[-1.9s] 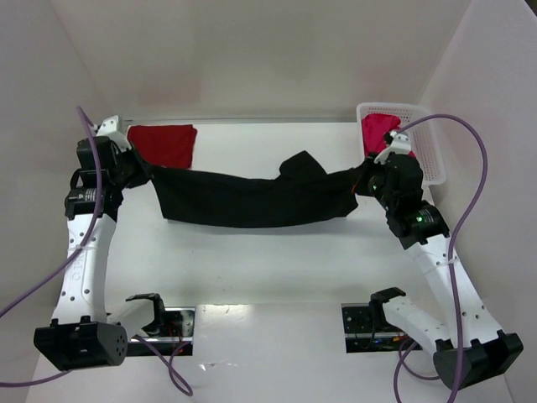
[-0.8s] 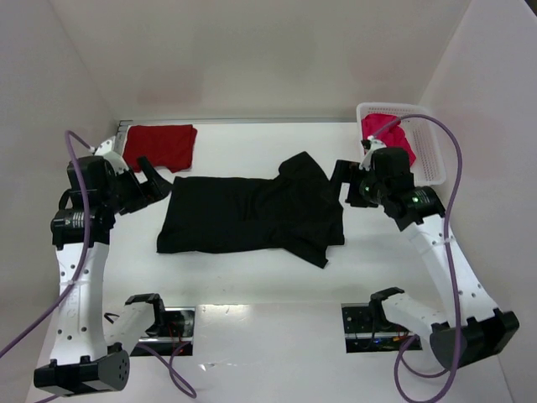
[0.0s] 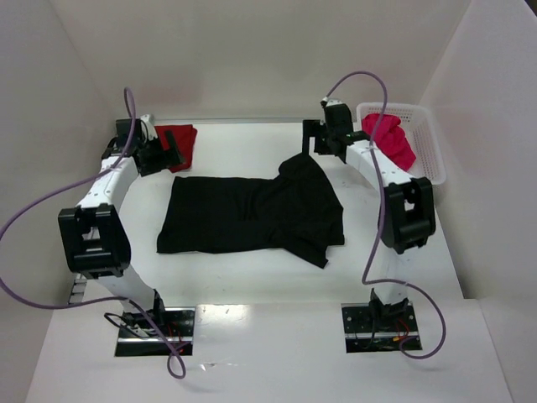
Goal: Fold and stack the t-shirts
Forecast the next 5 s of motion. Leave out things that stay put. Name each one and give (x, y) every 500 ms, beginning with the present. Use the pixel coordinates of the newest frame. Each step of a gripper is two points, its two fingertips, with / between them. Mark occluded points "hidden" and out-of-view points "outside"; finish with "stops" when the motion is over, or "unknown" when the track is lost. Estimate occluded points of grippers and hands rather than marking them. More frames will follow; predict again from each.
black t-shirt: (254, 212) (254, 212) (254, 212) (254, 212) (254, 212) (254, 212) (254, 211) (250, 174) (248, 130) (242, 123) (250, 122)
robot's left gripper: (161, 169)/(184, 161) (170, 166)/(191, 163) (171, 166)/(192, 164) (167, 173)/(189, 171) (167, 186)/(188, 183) (173, 184)/(187, 181) (180, 177)/(180, 177) (171, 146)/(171, 146) (144, 92)/(144, 92) (125, 74)/(125, 74) (107, 84)/(107, 84)
robot's right gripper: (304, 149)/(329, 148) (297, 152)/(320, 149) (300, 155)/(320, 152) (301, 155)/(311, 154) (305, 154)/(305, 154) (304, 154)/(304, 154) (305, 152)/(305, 152) (310, 128)/(310, 128) (348, 59)/(348, 59) (357, 60)/(357, 60) (396, 54)/(396, 54)

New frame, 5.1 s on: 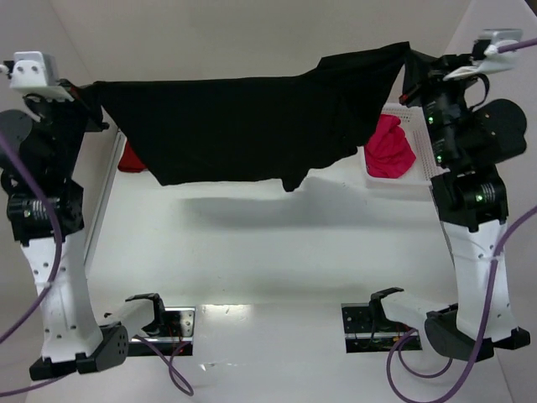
black t-shirt: (252, 122) (252, 123) (252, 123) (250, 134) (247, 187) (254, 206) (251, 210) (248, 193) (264, 179) (252, 212) (251, 206)
robot's left gripper: (98, 82)/(98, 82) (96, 86)/(96, 86) (86, 87)/(86, 87) (84, 99)/(84, 99) (72, 157)/(72, 157) (107, 152)/(107, 152) (139, 169)/(139, 169) (139, 141)/(139, 141) (80, 159)/(80, 159) (105, 135)/(105, 135) (142, 159)/(142, 159)
robot's right gripper: (407, 48)/(407, 48) (400, 54)/(400, 54) (416, 51)/(416, 51) (421, 67)/(421, 67) (418, 129)/(418, 129) (390, 117)/(390, 117) (357, 144)/(357, 144) (355, 117)/(355, 117) (439, 116)/(439, 116) (403, 107)/(403, 107) (361, 126)/(361, 126)

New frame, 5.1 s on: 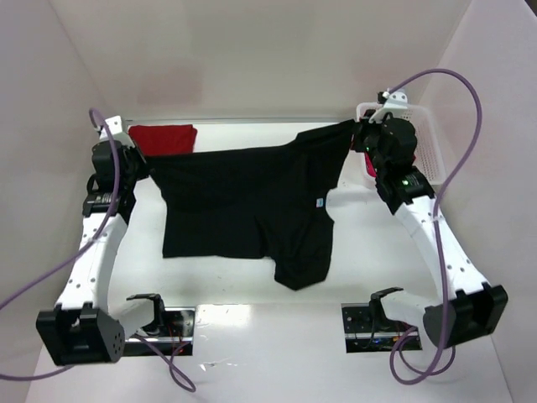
black t-shirt: (253, 201) (252, 198) (247, 193) (244, 190) (244, 200) (244, 203) stops
robot's left gripper: (145, 158)/(145, 158) (157, 153)/(157, 153) (160, 129)/(160, 129) (159, 130)/(159, 130) (159, 151)/(159, 151) (159, 161)/(159, 161) (164, 166)/(164, 166) (161, 176)/(167, 174) (148, 156)/(167, 148) (159, 155)/(177, 149) (159, 156)/(177, 151)
robot's right gripper: (355, 124)/(355, 124) (342, 124)/(342, 124) (331, 117)/(331, 117) (325, 114)/(325, 114) (314, 146)/(314, 146) (314, 160)/(314, 160) (311, 179)/(311, 179) (312, 183)/(323, 180) (297, 144)/(317, 139) (271, 177)/(276, 175) (269, 181)/(281, 176)

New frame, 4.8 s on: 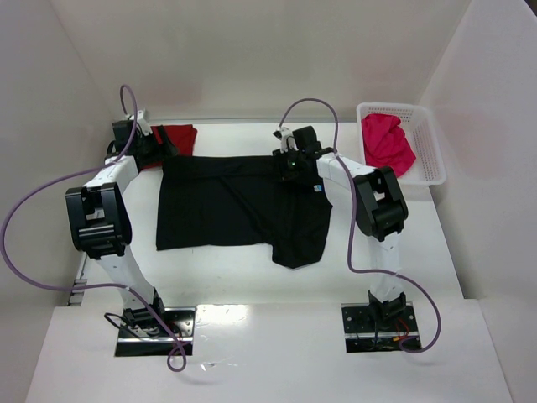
robot's left gripper: (159, 156)/(177, 150) (164, 157)/(180, 153) (244, 168)/(258, 174) (265, 174)/(278, 177) (267, 172)/(278, 173) (270, 175)/(279, 175) (271, 178)/(276, 178) (277, 176)/(277, 176) (270, 195)/(270, 195) (246, 175)/(264, 174) (190, 156)/(201, 153)
robot's right gripper: (271, 179)/(274, 178) (277, 175)/(288, 171) (287, 186)/(288, 186) (295, 172)/(300, 171) (300, 165)/(303, 164) (299, 161)/(300, 161) (298, 161)/(299, 160) (297, 163)/(298, 163) (297, 161)/(298, 161) (300, 162)/(300, 162) (311, 164)/(311, 164)

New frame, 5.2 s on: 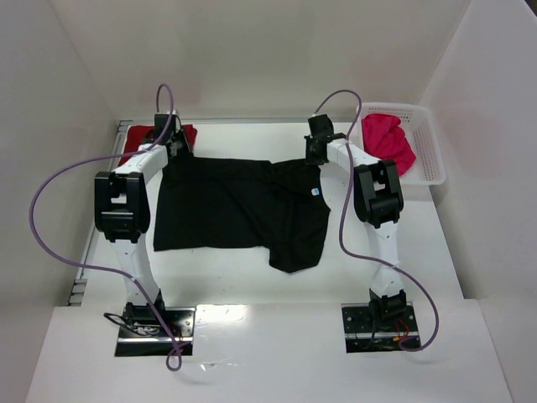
robot's left gripper: (184, 157)/(191, 155) (172, 166)/(177, 164) (171, 158)/(179, 155) (160, 154)/(182, 147) (163, 193)/(187, 182) (167, 221)/(189, 205) (162, 239)/(184, 221) (151, 248)/(170, 227) (157, 255)/(169, 241) (164, 246)/(164, 245) (166, 244)/(166, 244)
robot's right gripper: (311, 164)/(311, 164) (312, 162)/(312, 162) (321, 159)/(321, 159) (312, 152)/(335, 154) (315, 181)/(342, 186) (298, 230)/(324, 235) (297, 239)/(324, 244) (297, 239)/(324, 245) (297, 240)/(324, 245) (301, 242)/(328, 250) (303, 261)/(330, 268)

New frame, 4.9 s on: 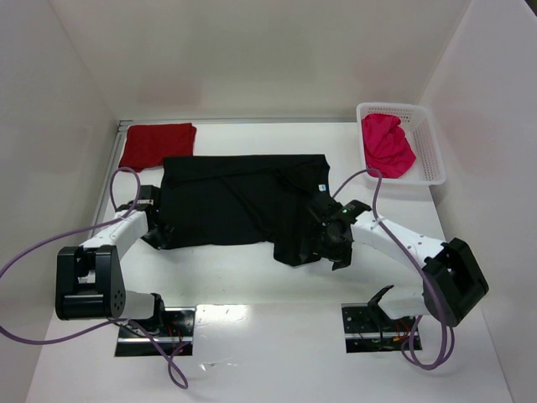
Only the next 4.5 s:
black t-shirt: (247, 204) (247, 204) (247, 204) (247, 204) (247, 202) (245, 196) (243, 192) (244, 190) stops
robot's left gripper: (166, 244)/(166, 244) (168, 241)/(168, 241) (168, 240)/(168, 240) (169, 240)/(169, 240) (168, 235)/(168, 235) (158, 210)/(158, 210) (160, 191)/(160, 191) (169, 188)/(169, 188) (165, 179)/(165, 179) (170, 184)/(170, 184)
robot's right gripper: (304, 261)/(332, 268) (304, 256)/(328, 263) (308, 253)/(320, 257) (315, 259)/(316, 259) (315, 252)/(315, 252) (316, 234)/(316, 234) (322, 209)/(322, 209) (320, 198)/(320, 198) (317, 188)/(317, 188) (314, 190)/(314, 190)

